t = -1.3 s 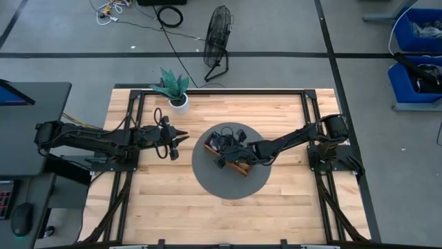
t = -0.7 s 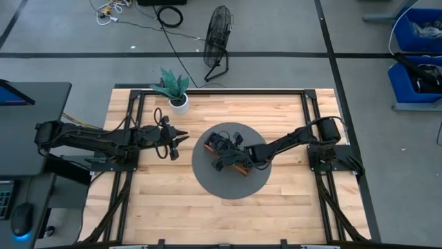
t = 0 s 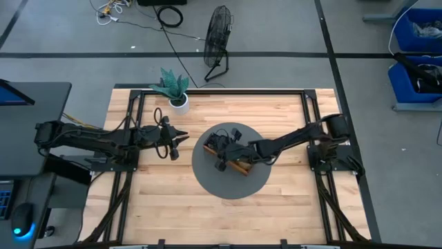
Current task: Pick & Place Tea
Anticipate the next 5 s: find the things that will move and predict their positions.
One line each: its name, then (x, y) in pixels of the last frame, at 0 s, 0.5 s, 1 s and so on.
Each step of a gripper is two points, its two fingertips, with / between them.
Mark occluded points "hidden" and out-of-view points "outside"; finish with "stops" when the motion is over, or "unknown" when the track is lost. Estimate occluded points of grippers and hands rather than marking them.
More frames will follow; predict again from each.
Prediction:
robot's left gripper: (188, 133)/(189, 137) (191, 140)/(191, 140) (187, 145)/(187, 145) (179, 147)/(179, 147) (177, 147)/(177, 147) (172, 145)/(173, 145) stops
robot's right gripper: (212, 148)/(215, 143) (214, 148)/(214, 147) (236, 145)/(236, 145) (249, 149)/(249, 149) (260, 147)/(260, 147) (267, 145)/(267, 145) (274, 143)/(274, 143) stops

